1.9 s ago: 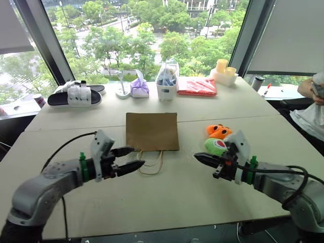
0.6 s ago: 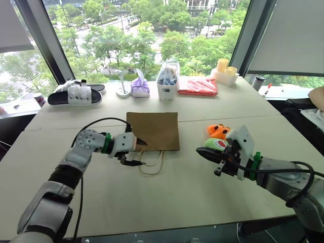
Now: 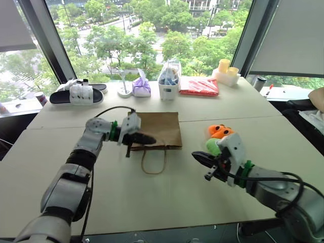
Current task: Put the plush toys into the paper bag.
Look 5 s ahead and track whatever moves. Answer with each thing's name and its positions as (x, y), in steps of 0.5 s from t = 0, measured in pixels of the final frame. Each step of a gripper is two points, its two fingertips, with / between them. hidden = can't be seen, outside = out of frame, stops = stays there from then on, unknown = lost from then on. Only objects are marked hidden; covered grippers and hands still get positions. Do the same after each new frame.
brown paper bag: (154, 132) (151, 132) (150, 141) (147, 143) (145, 141) (145, 146) (146, 150) (145, 150) (145, 150) (143, 151) (141, 152)
green plush toy: (217, 147) (217, 147) hidden hidden (217, 147) (217, 147) (215, 146) (209, 142) (195, 137) (178, 143) (160, 149)
left gripper: (156, 140)/(155, 142) (175, 116)/(174, 118) (174, 126)/(174, 128) (166, 112)/(165, 114) (151, 99)/(151, 100) (160, 118)/(160, 120) (166, 126)/(165, 127) (164, 124)/(164, 125) (161, 119)/(160, 121) (161, 118)/(160, 119) (161, 116)/(160, 117)
right gripper: (191, 154)/(192, 152) (169, 140)/(170, 138) (182, 140)/(183, 139) (167, 147)/(168, 145) (159, 149)/(160, 147) (172, 147)/(177, 143) (204, 146)/(222, 135) (199, 143)/(210, 134) (188, 141)/(193, 133) (172, 147)/(175, 134) (156, 153)/(156, 135)

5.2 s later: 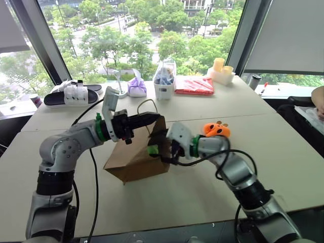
brown paper bag: (140, 153) (140, 154) (139, 154) (139, 155) (138, 155) (132, 153) (129, 155) (131, 158) (131, 159) (132, 158) (140, 156)
green plush toy: (153, 151) (150, 154) (148, 156) (148, 157) (147, 157) (146, 155) hidden hidden hidden hidden hidden
orange plush toy: (216, 131) (216, 131) (216, 131) (199, 130) (174, 133) (146, 142) (146, 142) (150, 140) (150, 141) (151, 140) (153, 133)
left gripper: (160, 115)/(160, 116) (156, 115)/(155, 117) (153, 115)/(152, 117) (151, 114)/(150, 116) (148, 112)/(147, 114) (148, 108)/(147, 109) (147, 103)/(146, 105) stops
right gripper: (149, 155)/(149, 136) (195, 128)/(210, 115) (206, 130)/(222, 123) (191, 131)/(200, 124) (167, 135)/(172, 128) (142, 145)/(146, 136) (143, 142)/(147, 126) (159, 138)/(168, 117) (177, 163)/(185, 142) (180, 172)/(184, 155) (183, 151)/(185, 144)

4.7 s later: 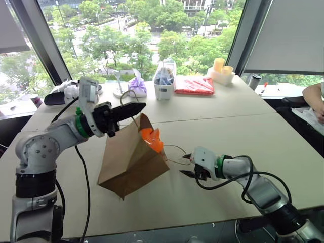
brown paper bag: (132, 158) (145, 154) (163, 149) (180, 144) (181, 145) (181, 145) (181, 145) (179, 146) (177, 145) (176, 144) (177, 141)
orange plush toy: (151, 140) (153, 129) (163, 127) (173, 126) (174, 129) (174, 129) (174, 129) (173, 128) (172, 127) (173, 125) (180, 126)
left gripper: (146, 103)/(146, 105) (146, 103)/(146, 105) (153, 109)/(154, 111) (159, 114)/(161, 118) (146, 117)/(153, 126) (129, 122)/(138, 133) (142, 138)/(152, 152) (164, 149)/(174, 168) (170, 151)/(181, 166) (168, 153)/(181, 161) (166, 148)/(169, 150)
right gripper: (179, 171)/(182, 157) (186, 137)/(186, 135) (191, 126)/(192, 122) (196, 114)/(198, 109) (208, 123)/(217, 106) (220, 130)/(234, 108) (211, 137)/(219, 124) (192, 146)/(194, 143) (180, 152)/(181, 151) (176, 152)/(177, 151) (191, 148)/(192, 146)

